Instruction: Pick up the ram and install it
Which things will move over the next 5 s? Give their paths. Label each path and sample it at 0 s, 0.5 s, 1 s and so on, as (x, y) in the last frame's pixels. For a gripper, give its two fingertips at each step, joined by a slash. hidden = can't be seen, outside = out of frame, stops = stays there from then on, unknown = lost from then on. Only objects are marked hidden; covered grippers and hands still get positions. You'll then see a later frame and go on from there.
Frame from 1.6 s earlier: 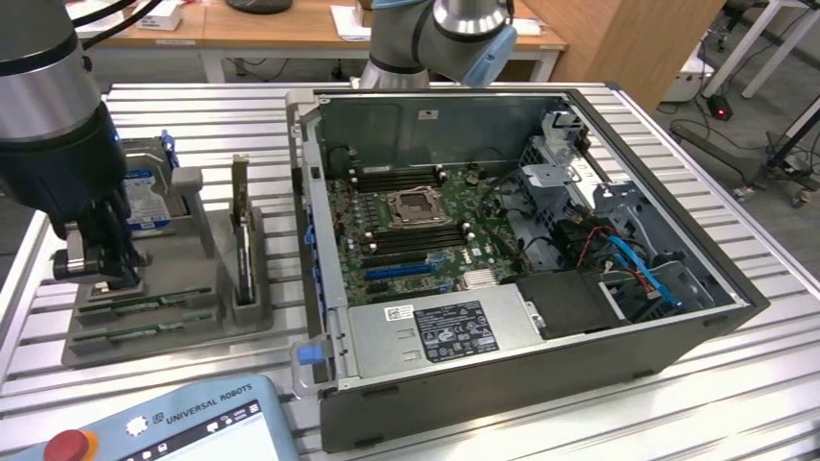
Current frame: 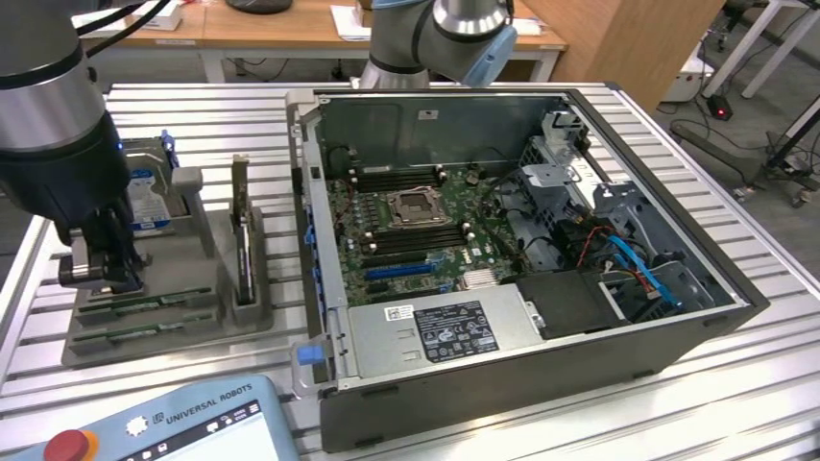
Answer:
gripper: (129, 272)/(127, 288) (131, 275)/(129, 291) (134, 280)/(132, 296) (137, 284)/(135, 300) (139, 287)/(138, 303) (141, 288)/(140, 304) (143, 289)/(142, 305) (143, 291)/(142, 307) (143, 293)/(142, 309) (144, 297)/(143, 313) (145, 302)/(144, 318)

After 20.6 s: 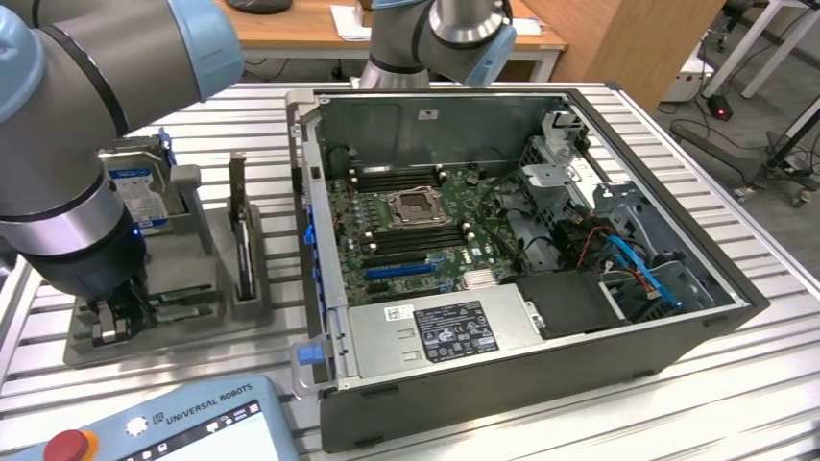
green RAM stick: (140, 321) (137, 318) (135, 315) (133, 312) (131, 309) (129, 306) (127, 303) (123, 298) (119, 293) (115, 288) (110, 283)
gripper: (144, 323)/(144, 326) (141, 319)/(141, 322) (139, 315)/(139, 319) (136, 311)/(136, 314) (133, 307)/(133, 310) (131, 304)/(131, 307) (131, 303)/(130, 306) (130, 302)/(129, 304) (126, 296)/(126, 299) (121, 288)/(121, 291) (116, 280)/(116, 283)

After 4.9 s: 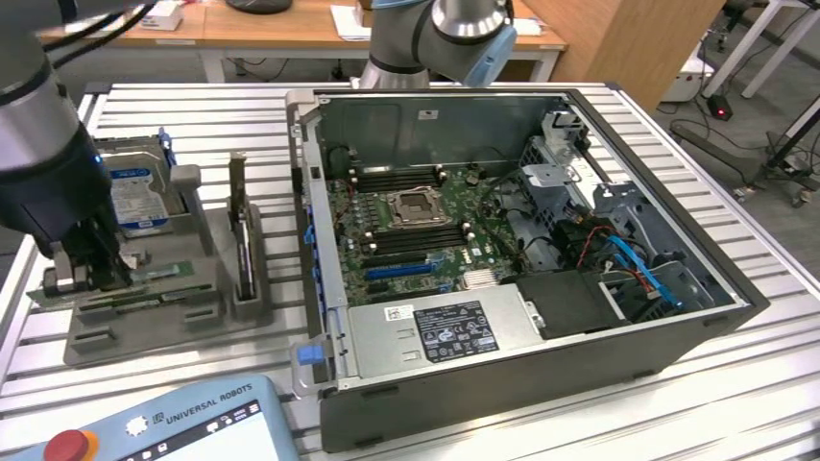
green RAM stick: (111, 284) (105, 277) (99, 269) (94, 261) (86, 254) (81, 249) (76, 243) (73, 239) stops
gripper: (117, 282)/(117, 285) (112, 274)/(111, 277) (107, 267)/(107, 270) (102, 260)/(102, 263) (98, 253)/(98, 256) (94, 247)/(94, 250) (90, 240)/(89, 243) (87, 235)/(86, 238) stops

